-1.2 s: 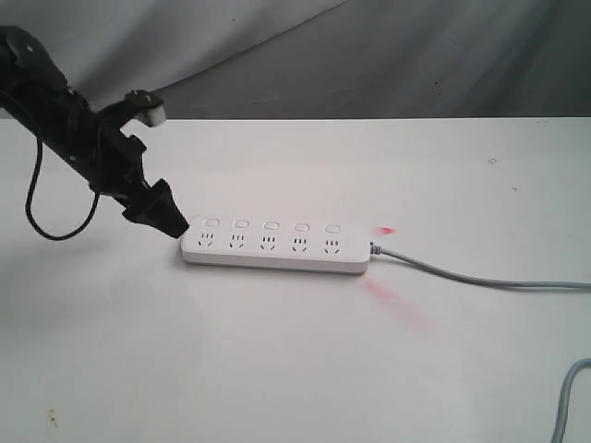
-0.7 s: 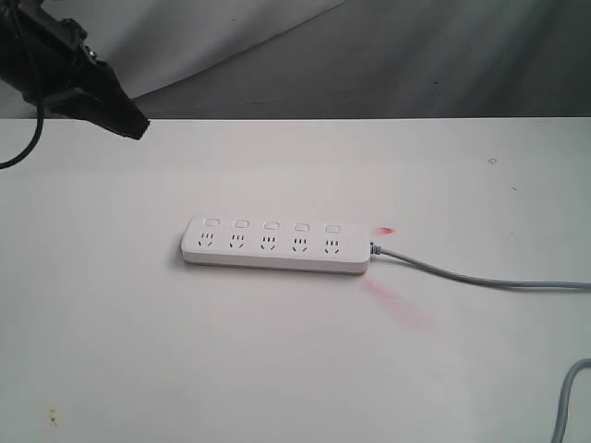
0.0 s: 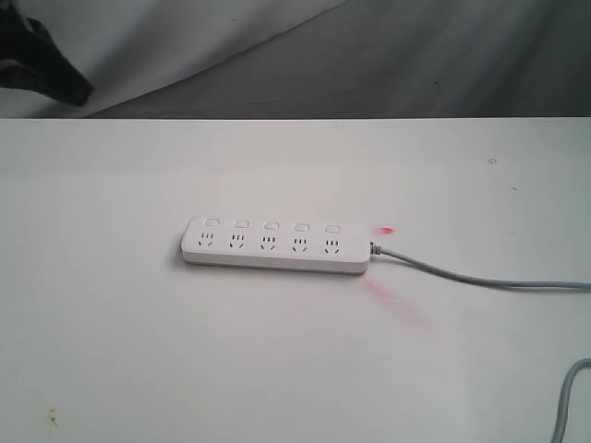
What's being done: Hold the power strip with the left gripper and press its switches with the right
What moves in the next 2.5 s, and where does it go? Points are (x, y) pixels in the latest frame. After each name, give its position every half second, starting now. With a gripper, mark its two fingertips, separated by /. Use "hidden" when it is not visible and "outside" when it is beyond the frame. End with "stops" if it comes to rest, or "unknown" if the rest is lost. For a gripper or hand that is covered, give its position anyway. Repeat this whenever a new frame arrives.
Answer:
robot's left gripper: (88, 88)/(88, 88) outside outside outside outside outside

